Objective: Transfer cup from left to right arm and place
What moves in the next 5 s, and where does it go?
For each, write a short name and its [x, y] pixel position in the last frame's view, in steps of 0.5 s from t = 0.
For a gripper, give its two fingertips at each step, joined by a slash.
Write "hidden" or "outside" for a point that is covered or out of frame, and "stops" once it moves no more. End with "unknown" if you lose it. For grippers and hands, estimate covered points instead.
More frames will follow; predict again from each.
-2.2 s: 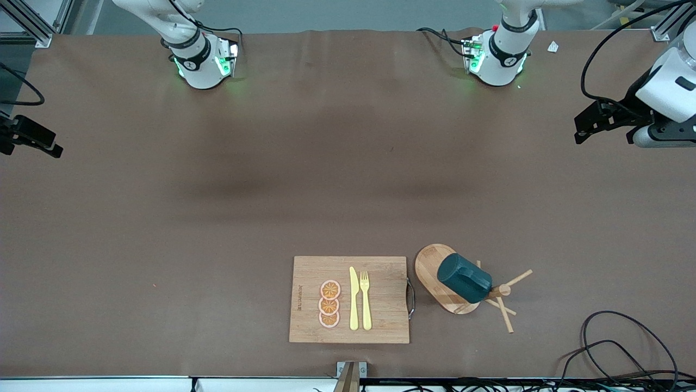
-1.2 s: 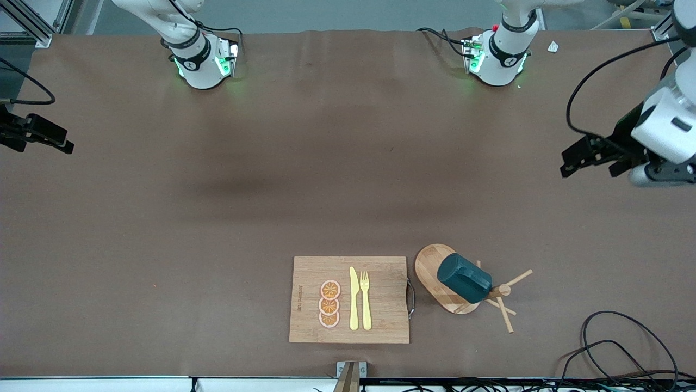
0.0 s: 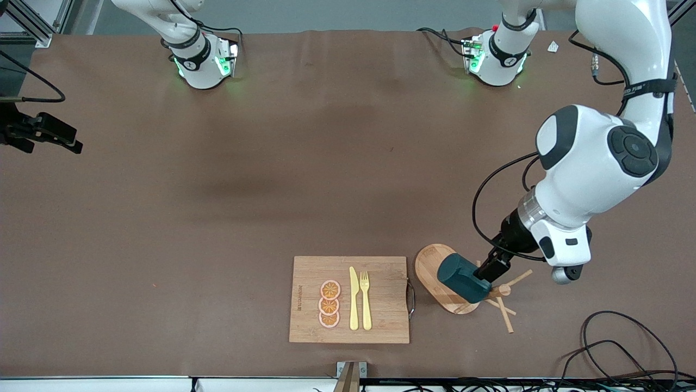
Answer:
dark teal cup: [464, 278] [464, 278] [464, 278] [462, 281] [461, 282] [460, 283] [439, 265] [402, 241] [353, 212] [324, 193] [327, 191]
robot's left gripper: [478, 276]/[492, 246] [470, 292]/[481, 261] [465, 295]/[476, 266] [461, 298]/[471, 269] [457, 298]/[467, 269] [457, 297]/[465, 271] [447, 288]/[458, 263] [367, 236]/[392, 220] [317, 205]/[345, 195] [306, 188]/[331, 180] [314, 185]/[338, 176]
robot's right gripper: [34, 149]/[79, 149] [33, 149]/[78, 149] [33, 149]/[78, 149] [34, 149]/[79, 149] [39, 149]/[83, 149] [50, 150]/[94, 148] stops

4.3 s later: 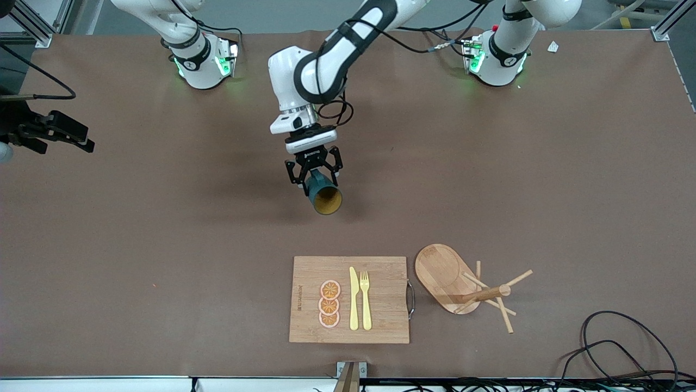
robot's left gripper: [308, 194]/[334, 186] [309, 181]/[333, 173] [317, 188]/[341, 181] [318, 190]/[342, 183] [300, 161]/[327, 155] [287, 122]/[314, 114] [303, 121]/[337, 107] [389, 173]/[427, 154] [478, 198]/[520, 182] [545, 186]/[590, 179] [566, 153]/[613, 152]
robot's right gripper: [47, 149]/[91, 148] [47, 149]/[90, 148] [46, 149]/[90, 148] [48, 150]/[92, 149] [52, 150]/[95, 149] [70, 153]/[111, 150] [108, 170]/[146, 168] [191, 173]/[225, 175] [265, 167]/[295, 170] [285, 173]/[314, 177] [296, 175]/[319, 180]

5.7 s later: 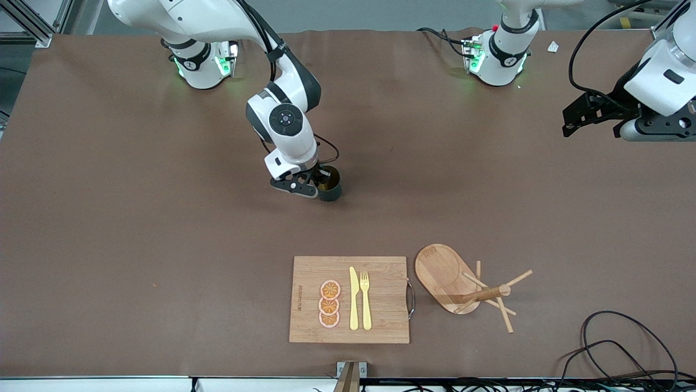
dark teal cup: [327, 183] [326, 185] [317, 184] [281, 185] [233, 187] [189, 188] [169, 184] stops
robot's right gripper: [308, 181]/[318, 183] [312, 182]/[316, 183] [308, 182]/[310, 182] [261, 184]/[262, 184] [195, 194]/[196, 194] [174, 194]/[175, 193] [155, 191]/[156, 190] [154, 195]/[155, 194] [154, 196]/[156, 193] [144, 203]/[157, 182] [123, 207]/[143, 180]

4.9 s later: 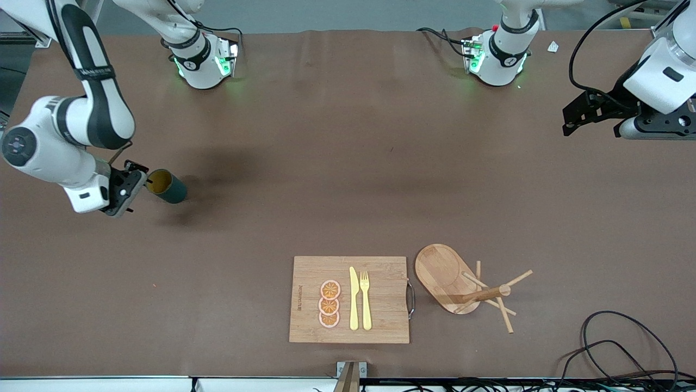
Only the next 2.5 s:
robot's right gripper: [129, 208]/[147, 182] [73, 189]/[106, 171] [54, 171]/[91, 165] [49, 160]/[87, 159] [18, 159]/[63, 159] [23, 153]/[67, 154]

